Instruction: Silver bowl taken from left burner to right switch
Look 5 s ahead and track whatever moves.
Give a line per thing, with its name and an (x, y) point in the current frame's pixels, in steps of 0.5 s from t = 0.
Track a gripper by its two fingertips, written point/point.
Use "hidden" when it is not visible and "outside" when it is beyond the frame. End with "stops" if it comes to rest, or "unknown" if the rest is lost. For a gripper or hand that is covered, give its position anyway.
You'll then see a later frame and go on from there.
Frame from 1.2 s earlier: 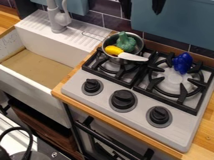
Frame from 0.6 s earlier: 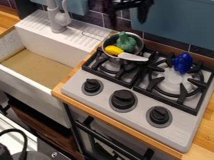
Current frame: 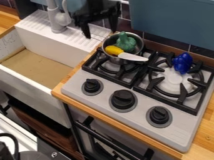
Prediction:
silver bowl with wire handle: (122, 47) (122, 48) (122, 48) (122, 49) (121, 54) (126, 62) (136, 71) (145, 81) (154, 87) (160, 89) (163, 89)
green toy broccoli: (126, 42) (127, 42) (128, 41) (127, 43) (127, 48) (132, 57) (142, 66) (151, 75) (160, 81) (165, 82) (169, 82)
toy knife with yellow handle: (125, 55) (127, 54) (129, 51) (127, 54) (125, 60) (130, 69) (141, 79) (151, 89) (161, 97) (168, 100) (170, 100)
black robot gripper: (89, 38)/(114, 32) (91, 54)/(115, 48) (93, 58)/(110, 53) (97, 61)/(107, 57) (99, 64)/(105, 60) (104, 72)/(110, 69) (113, 83)/(119, 79) (121, 94)/(127, 90) (129, 102)/(136, 97) (134, 106)/(141, 101) (133, 106)/(148, 100)

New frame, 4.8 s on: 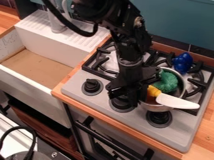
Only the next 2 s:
silver bowl with wire handle: (162, 89) (165, 88) (168, 87) stops
green toy broccoli: (166, 81) (173, 83) (176, 82) stops
black robot gripper: (135, 107)/(143, 101) (130, 105)/(153, 98) (127, 104)/(156, 96) (128, 84)/(156, 74) (129, 73)/(156, 61)

